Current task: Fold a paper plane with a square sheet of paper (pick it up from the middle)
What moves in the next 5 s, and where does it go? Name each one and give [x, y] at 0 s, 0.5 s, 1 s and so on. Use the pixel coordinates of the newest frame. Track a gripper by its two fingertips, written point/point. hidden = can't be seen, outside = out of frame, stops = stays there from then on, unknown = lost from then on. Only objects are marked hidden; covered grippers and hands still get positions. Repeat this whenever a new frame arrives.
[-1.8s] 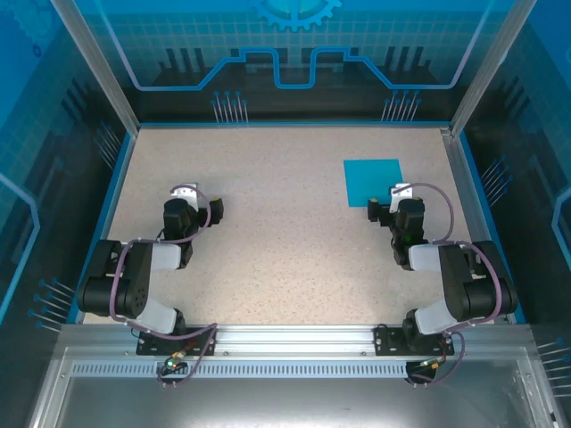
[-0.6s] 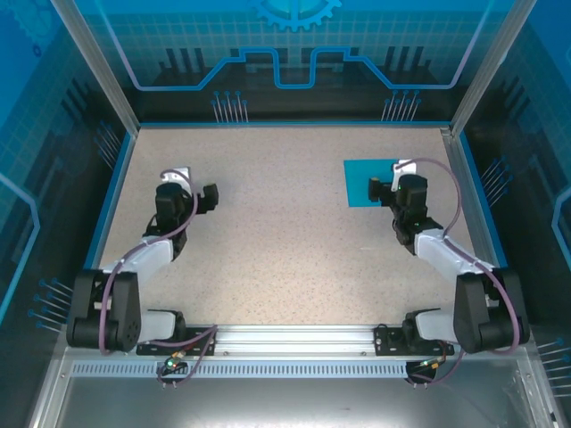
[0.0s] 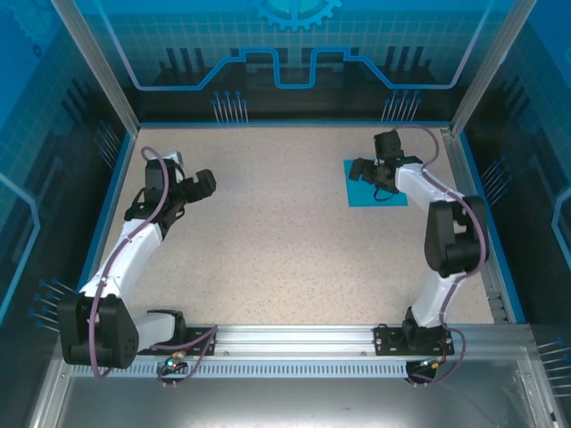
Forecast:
blue square sheet of paper: [375, 183] [375, 185] [353, 211] [334, 232] [328, 238] [321, 244] [317, 251] stops
robot's left gripper: [177, 187]/[207, 177] [187, 191]/[215, 181] [193, 195]/[220, 184] [212, 206]/[238, 194] [234, 220]/[258, 207] [236, 222]/[260, 208] [238, 225]/[261, 211] stops
robot's right gripper: [357, 174]/[384, 183] [349, 177]/[374, 188] [325, 218]/[351, 227] [307, 236]/[336, 238] [322, 230]/[350, 232] [305, 257]/[333, 255] [304, 246]/[335, 244] [304, 254]/[334, 250] stops

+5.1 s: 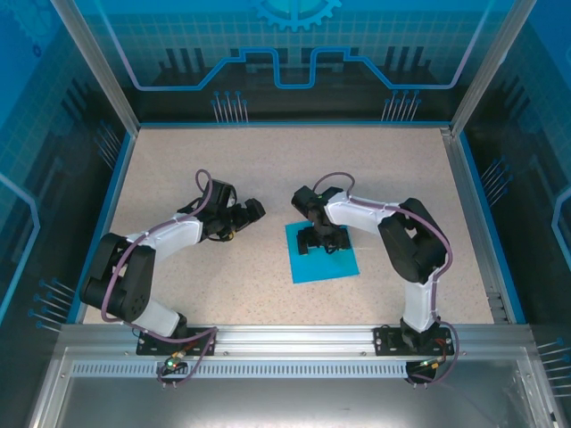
blue square sheet of paper: [321, 250] [321, 250] [321, 250] [321, 250] [320, 250] [315, 248] [315, 249] [316, 248] [314, 248] [302, 244] [284, 237]
robot's left gripper: [237, 228]/[260, 214] [237, 228]/[260, 214] [237, 228]/[260, 214] [237, 229]/[260, 214] [237, 229]/[260, 214] [235, 235]/[258, 219] [232, 239]/[255, 223] [232, 239]/[255, 224] [233, 239]/[255, 223] [233, 239]/[256, 223] [238, 235]/[260, 220]
robot's right gripper: [308, 252]/[337, 249] [309, 261]/[340, 259] [309, 261]/[334, 260] [303, 245]/[333, 243] [305, 249]/[329, 247] [297, 241]/[305, 241] [295, 237]/[324, 237] [298, 248]/[328, 247] [306, 248]/[325, 247] [301, 241]/[306, 242] [283, 234]/[289, 235]

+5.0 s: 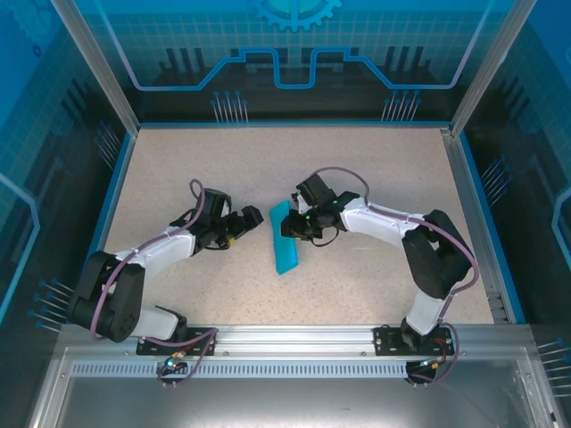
blue square sheet of paper: [284, 237] [296, 243] [301, 244] stops
robot's left gripper: [238, 235]/[259, 220] [245, 230]/[265, 216] [254, 226]/[273, 213] [260, 227]/[276, 215] [270, 231]/[281, 223] [279, 230]/[286, 226] [283, 231]/[288, 228] [286, 232]/[290, 230] [288, 232]/[291, 231] [288, 236]/[289, 235] [287, 238]/[288, 238]
robot's right gripper: [283, 234]/[289, 235] [296, 240]/[312, 241] [301, 242]/[316, 243] stops

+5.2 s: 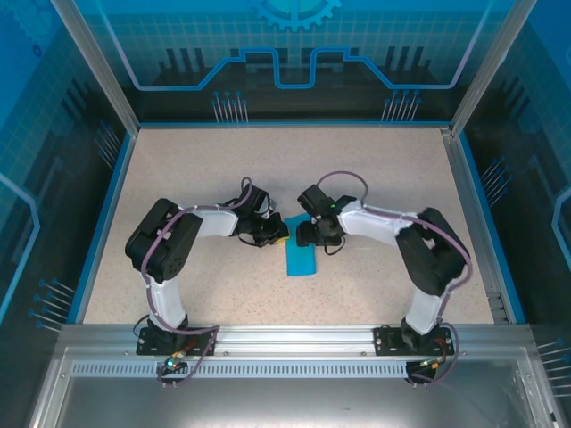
robot's right gripper: [303, 241]/[323, 241] [294, 235]/[303, 235] [296, 244]/[303, 245] [300, 248]/[306, 248] [309, 255]/[315, 255] [300, 253]/[305, 253] [308, 265]/[314, 265] [302, 257]/[305, 257] [317, 275]/[318, 275] [304, 240]/[306, 241] [305, 238]/[307, 239]

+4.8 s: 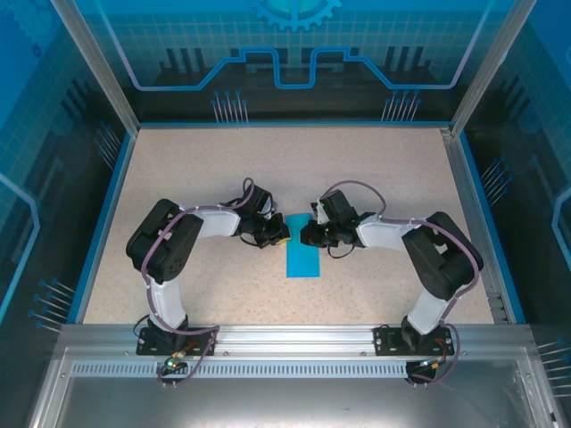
robot's left gripper: [288, 240]/[288, 239] [288, 240]/[288, 240] [288, 240]/[288, 240] [288, 240]/[288, 240] [288, 240]/[288, 240] [288, 240]/[288, 240] [288, 240]/[288, 240] [292, 232]/[292, 232] [305, 225]/[306, 225] [309, 228]/[310, 228] [313, 230]/[313, 230]
robot's right gripper: [301, 239]/[303, 239] [312, 237]/[314, 238] [300, 224]/[302, 224] [309, 222]/[310, 223] [312, 214]/[313, 215] [305, 217]/[306, 218] [317, 212]/[319, 213] [310, 234]/[311, 234] [310, 238]/[311, 239] [313, 242]/[314, 242] [312, 245]/[313, 245]

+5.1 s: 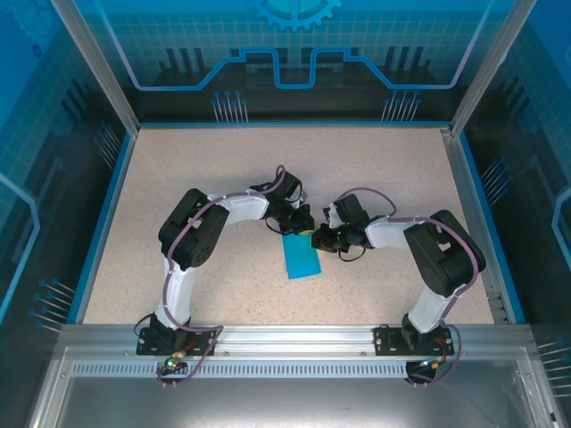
robot's right gripper: [312, 245]/[313, 245] [313, 248]/[314, 249] [318, 263]/[320, 264] [326, 275]/[328, 275] [310, 250]/[312, 250] [309, 253]/[310, 254] [320, 272]/[322, 272] [310, 255]/[312, 255] [312, 256]/[313, 257] [313, 257]/[314, 257] [318, 260]/[319, 260]

